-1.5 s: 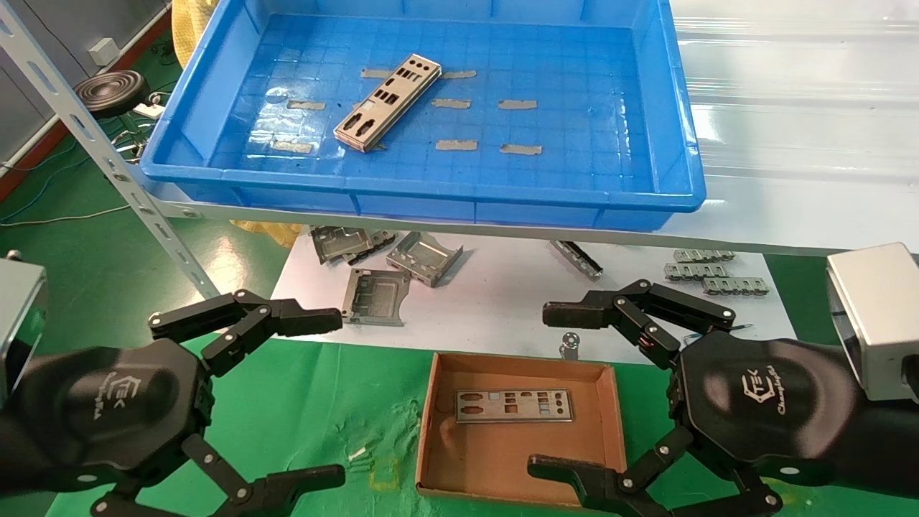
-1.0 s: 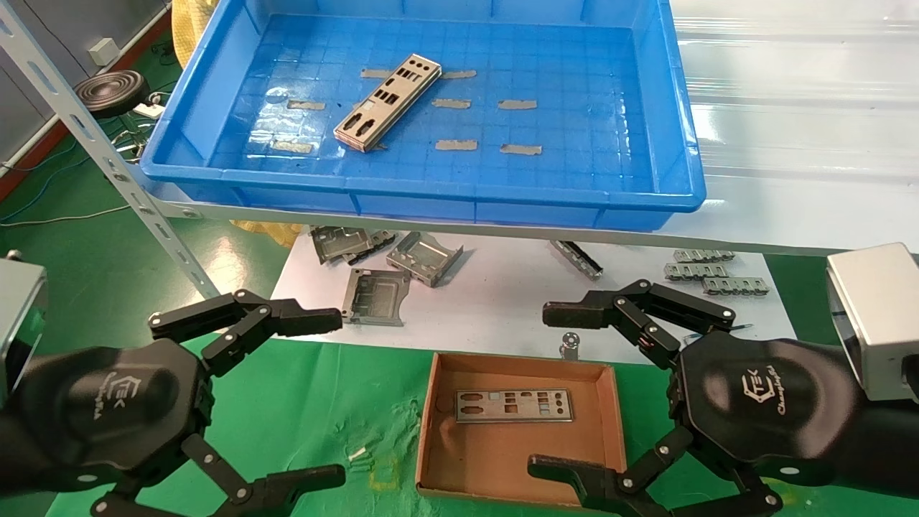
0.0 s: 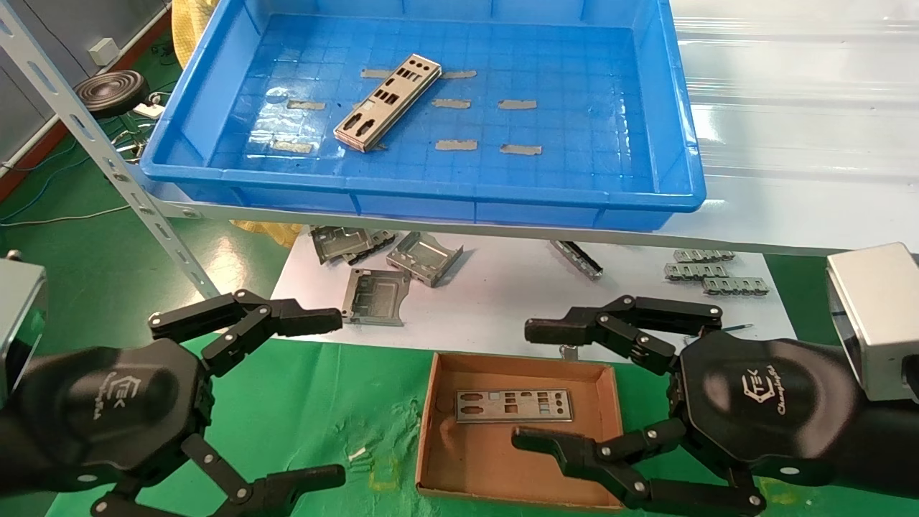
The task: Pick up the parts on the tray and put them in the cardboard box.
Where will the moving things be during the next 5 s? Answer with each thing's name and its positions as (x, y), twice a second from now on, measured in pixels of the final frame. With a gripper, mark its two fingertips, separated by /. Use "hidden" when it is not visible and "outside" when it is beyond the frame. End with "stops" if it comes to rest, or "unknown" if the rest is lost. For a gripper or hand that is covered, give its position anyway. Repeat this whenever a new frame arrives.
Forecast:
robot's left gripper: (324, 453)/(324, 327) (324, 453)/(324, 327) (327, 440)/(325, 316) (363, 231)/(339, 148) (404, 114)/(370, 60) (416, 106)/(379, 62) (414, 103)/(374, 62) (412, 90)/(369, 54) (410, 71)/(371, 44) (417, 71)/(387, 48) (419, 83)/(382, 54)
robot's right gripper: (524, 448)/(531, 331) (513, 410)/(516, 358) (511, 389)/(512, 376) (511, 386)/(511, 379) (511, 386)/(511, 379) (511, 388)/(512, 377) (512, 407)/(515, 360) (523, 445)/(529, 333) (535, 468)/(541, 319) stops

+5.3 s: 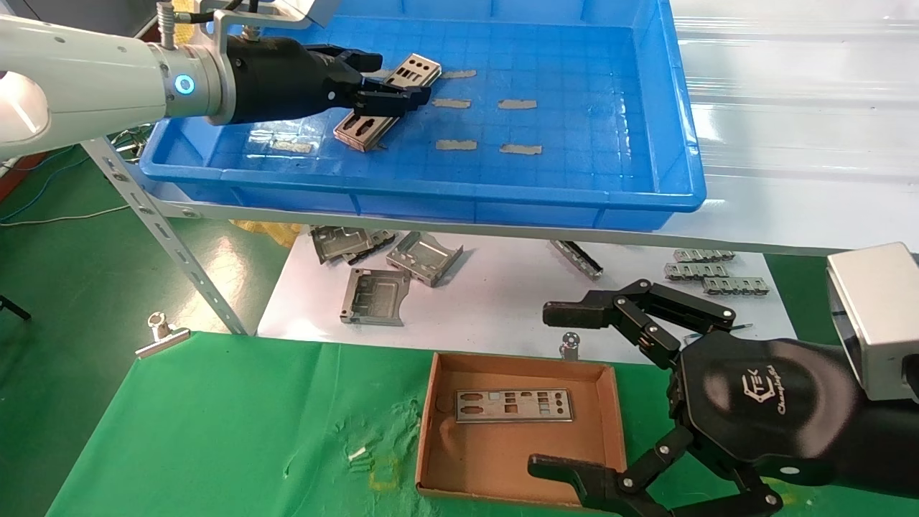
perforated metal plate: (388, 101) (388, 101) (385, 90) (384, 95) (383, 98) (383, 97) (391, 82) (416, 83) (440, 201) (480, 360) (521, 399)
robot's left gripper: (420, 86)/(383, 57) (417, 81)/(390, 60) (412, 68)/(394, 54) (409, 66)/(391, 52) (413, 76)/(391, 59) (414, 75)/(391, 57) (418, 53)/(401, 39) (448, 32)/(433, 13) (471, 187)/(467, 156) (515, 371)/(517, 342) (545, 412)/(546, 386)

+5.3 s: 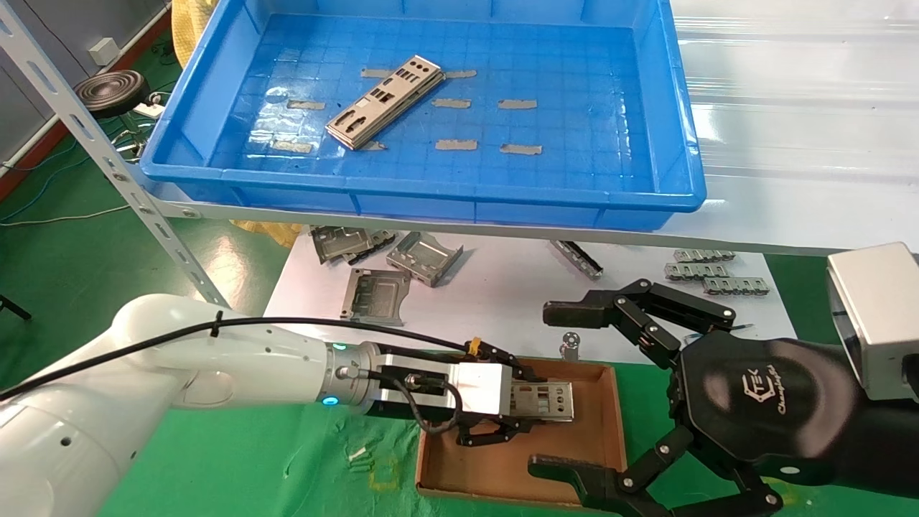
robot's left gripper: (541, 414)/(543, 388) (548, 406)/(546, 364) (532, 407)/(518, 342) (518, 403)/(502, 329) (476, 381)/(458, 306) (422, 377)/(407, 293) (364, 404)/(355, 302) (320, 461)/(321, 331) (321, 460)/(322, 331) stops

